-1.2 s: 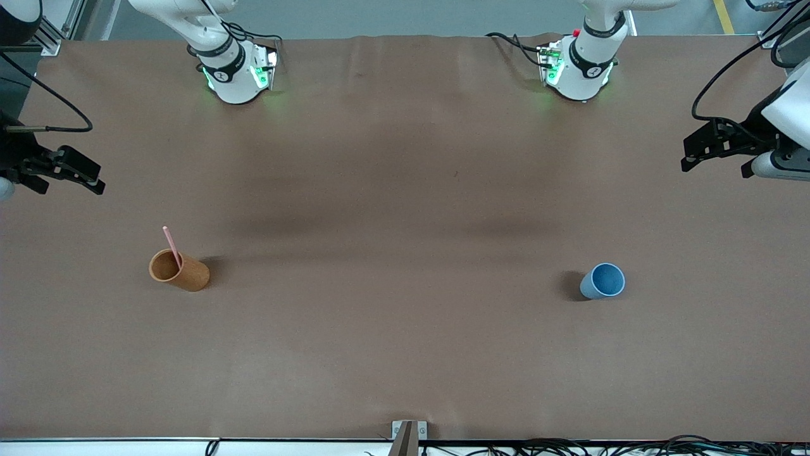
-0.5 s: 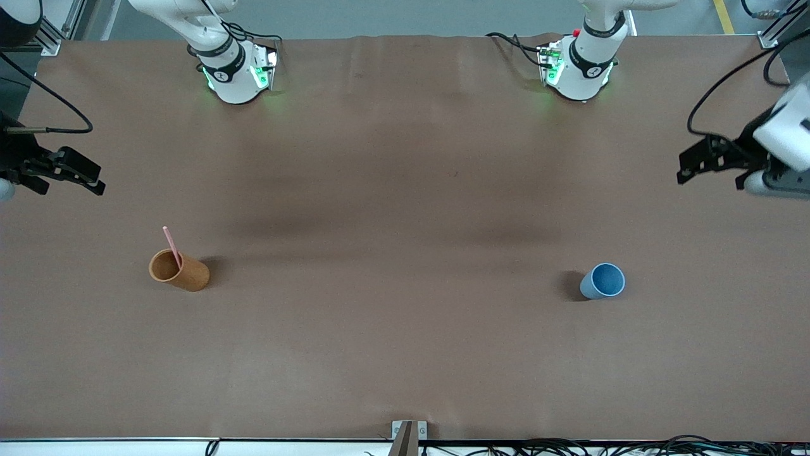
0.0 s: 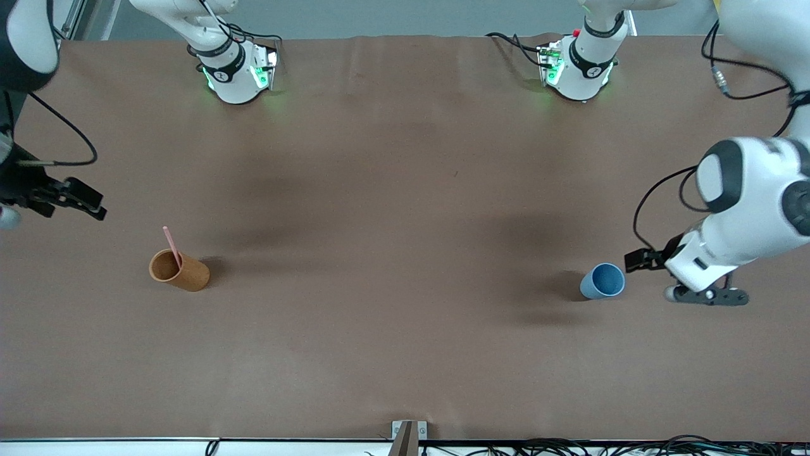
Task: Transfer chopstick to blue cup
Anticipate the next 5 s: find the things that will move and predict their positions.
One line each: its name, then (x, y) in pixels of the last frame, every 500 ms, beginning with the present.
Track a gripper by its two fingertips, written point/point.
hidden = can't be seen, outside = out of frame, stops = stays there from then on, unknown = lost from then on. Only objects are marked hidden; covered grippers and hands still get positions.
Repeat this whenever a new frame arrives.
pink chopstick: (176, 253) (176, 253) (176, 253) (176, 253) (177, 254) (178, 256) (166, 250) (150, 243) (135, 221) (273, 212) (386, 208)
blue cup: (602, 281) (601, 281) (581, 279) (560, 277) (510, 268) (432, 252) (414, 248) stops
robot's left gripper: (630, 268)/(670, 270) (605, 279)/(641, 281) (602, 276)/(623, 278) (602, 284)/(604, 285) (515, 266)/(517, 265) (431, 246)/(433, 246) (427, 245)/(429, 244) (419, 248)/(432, 244) (478, 265)/(518, 256) (615, 235)/(663, 240) (661, 178)/(715, 185)
robot's right gripper: (52, 212)/(100, 215) (109, 231)/(149, 234) (138, 233)/(169, 237) (164, 235)/(180, 238) (163, 235)/(176, 237) (165, 234)/(173, 235) (161, 232)/(165, 233) (120, 207)/(125, 208) (104, 184)/(109, 184) (271, 174)/(275, 175) (386, 180)/(390, 182)

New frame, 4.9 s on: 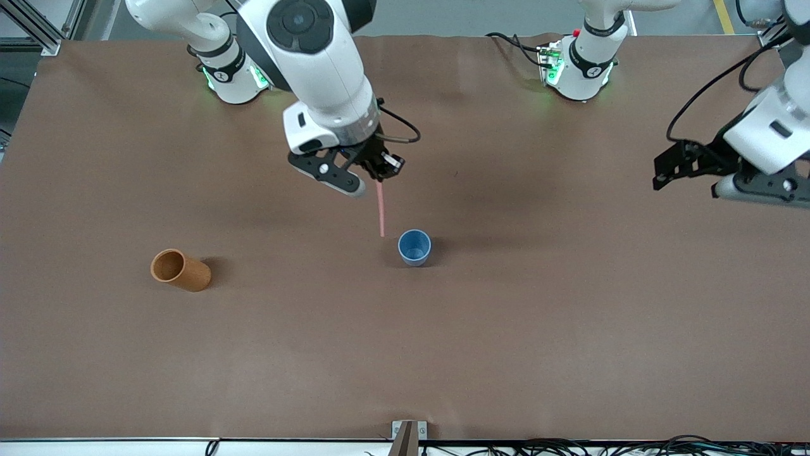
pink chopstick: (381, 206) (406, 213) (417, 220) (413, 226) (417, 234) (417, 236) (415, 236) (415, 227) stops
robot's left gripper: (656, 186)/(710, 193) (658, 176)/(711, 183) (660, 177)/(713, 184) (660, 177)/(714, 184) (665, 178)/(718, 184) (666, 178)/(719, 184) (667, 179)/(720, 185) (673, 180)/(726, 186) stops
robot's right gripper: (378, 176)/(382, 178) (404, 185)/(408, 187) (416, 192)/(420, 194) (412, 198)/(416, 200) (416, 211)/(420, 213) (411, 210)/(427, 217) (371, 212)/(410, 225) (208, 220)/(252, 234) (78, 190)/(122, 201) (20, 172)/(68, 181) outside/(47, 156)

